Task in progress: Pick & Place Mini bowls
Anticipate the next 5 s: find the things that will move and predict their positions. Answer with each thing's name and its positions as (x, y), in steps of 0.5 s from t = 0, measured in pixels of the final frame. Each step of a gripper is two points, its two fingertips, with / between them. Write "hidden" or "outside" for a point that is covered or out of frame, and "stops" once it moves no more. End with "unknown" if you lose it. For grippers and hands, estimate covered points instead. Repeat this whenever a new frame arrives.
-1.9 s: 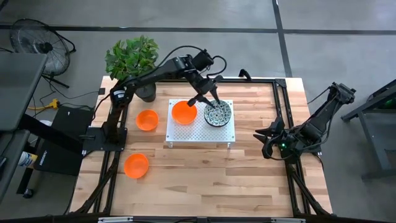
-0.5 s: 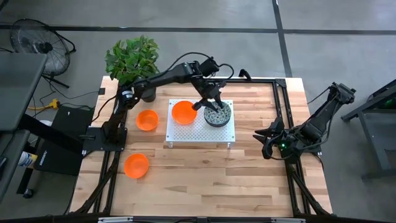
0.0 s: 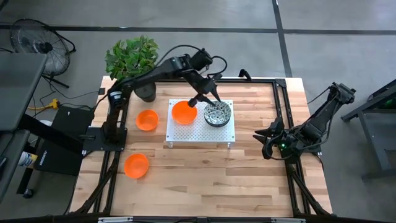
robot's left gripper: (221, 103)/(217, 108) (196, 100)/(192, 105) (174, 108)/(170, 114) (156, 119)/(154, 125) (156, 127)/(155, 132) (150, 126)/(150, 132) (149, 125)/(149, 130) (149, 125)/(149, 130) (148, 127)/(149, 132) stops
robot's right gripper: (253, 135)/(254, 132) (253, 134)/(255, 130) (260, 119)/(262, 116) (264, 113)/(266, 110) (261, 116)/(263, 113) (259, 118)/(261, 115) stops

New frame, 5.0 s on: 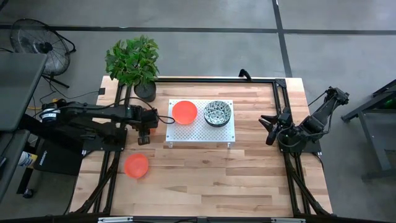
orange mini bowl: (147, 120) (147, 120) (147, 120) (147, 120) (151, 120) (158, 117) (172, 110) (179, 110) (187, 109) stops
robot's left gripper: (148, 129)/(149, 132) (147, 129)/(147, 129) (147, 129)/(147, 129) (146, 129)/(146, 129) (147, 131)/(147, 131) (156, 128)/(156, 128) (170, 122)/(170, 122) (180, 115)/(180, 115) (180, 120)/(180, 120) (182, 122)/(182, 122) (183, 121)/(182, 125)

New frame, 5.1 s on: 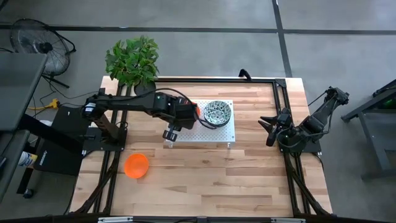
robot's left gripper: (183, 120)/(182, 124) (177, 113)/(175, 117) (171, 120)/(169, 125) (165, 125)/(164, 130) (163, 128)/(162, 133) (163, 130)/(162, 135) (163, 138)/(161, 143) (150, 151)/(148, 156) (141, 151)/(140, 156) stops
robot's right gripper: (258, 121)/(260, 118) (258, 121)/(260, 118) (258, 120)/(260, 117) (256, 124)/(257, 120) (250, 125)/(250, 121) (245, 128)/(246, 124) stops

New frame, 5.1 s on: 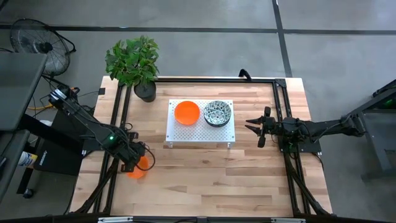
orange mini bowl: (136, 165) (136, 165) (136, 165) (137, 167) (141, 168) (149, 160) (169, 129) (180, 114) (185, 107) stops
robot's left gripper: (139, 153)/(138, 157) (139, 153)/(138, 157) (138, 152)/(138, 157) (138, 154)/(138, 155) (141, 156)/(141, 156) (149, 146)/(149, 146) (167, 116)/(167, 116) (183, 101)/(183, 101) (184, 95)/(184, 95) (185, 96)/(185, 96) (186, 98)/(186, 98)

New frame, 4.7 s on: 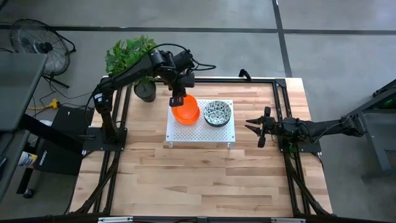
robot's left gripper: (185, 96)/(185, 96) (186, 99)/(186, 99) (187, 101)/(187, 101) (187, 100)/(187, 102) (186, 93)/(184, 101) (186, 89)/(186, 89) (193, 97)/(193, 97) (193, 98)/(193, 98) (193, 97)/(193, 97) (192, 101)/(192, 101) (191, 102)/(191, 102)

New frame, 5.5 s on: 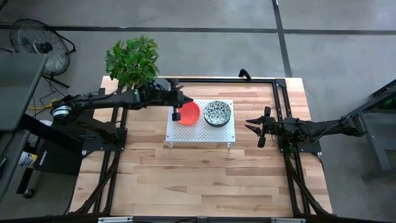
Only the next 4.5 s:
robot's left gripper: (193, 100)/(193, 100) (190, 121)/(190, 121) (168, 125)/(168, 125) (160, 130)/(160, 130) stops

